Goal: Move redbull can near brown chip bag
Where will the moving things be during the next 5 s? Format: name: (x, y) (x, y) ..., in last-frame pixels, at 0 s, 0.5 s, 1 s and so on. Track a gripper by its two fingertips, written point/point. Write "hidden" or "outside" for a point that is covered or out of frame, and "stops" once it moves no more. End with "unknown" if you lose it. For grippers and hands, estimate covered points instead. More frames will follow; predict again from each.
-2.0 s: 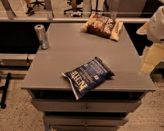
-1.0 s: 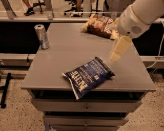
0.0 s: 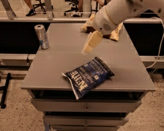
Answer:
silver and blue Red Bull can: (42, 37) (42, 37) (42, 37) (42, 37) (42, 37) (42, 37) (42, 37) (44, 36) (50, 34) (63, 31) (79, 33)
white robot gripper with yellow fingers: (84, 53)/(86, 23) (73, 50)/(78, 23) (61, 47)/(68, 22) (52, 45)/(61, 21) (43, 43)/(54, 21) (35, 41)/(48, 21) (32, 41)/(43, 24) (35, 37)/(42, 28) (42, 33)/(48, 27) (57, 30)/(61, 24) (73, 32)/(77, 25)

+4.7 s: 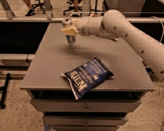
silver and blue Red Bull can: (69, 31) (84, 34) (90, 35) (90, 35) (96, 34) (103, 33) (108, 35) stops
white robot gripper with yellow fingers: (62, 30)/(67, 24) (78, 33)/(82, 26) (84, 34)/(88, 27) (84, 34)/(88, 27) (89, 33)/(94, 26) (96, 32)/(105, 24) (102, 34)/(122, 19) (104, 33)/(118, 23) (105, 37)/(126, 23) (105, 37)/(127, 23) (106, 38)/(128, 23)

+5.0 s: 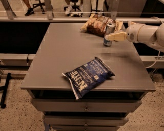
silver and blue Red Bull can: (109, 35) (109, 35) (109, 35) (112, 34) (117, 34) (122, 34) (123, 35) (125, 34) stops
white robot gripper with yellow fingers: (106, 38)/(128, 23) (102, 38)/(122, 23) (99, 35)/(114, 22) (104, 33)/(113, 24) (110, 32)/(116, 25) (115, 32)/(121, 26) (117, 33)/(123, 26) (119, 32)/(125, 26) (118, 35)/(128, 26) (117, 38)/(132, 26) (116, 41)/(136, 26)

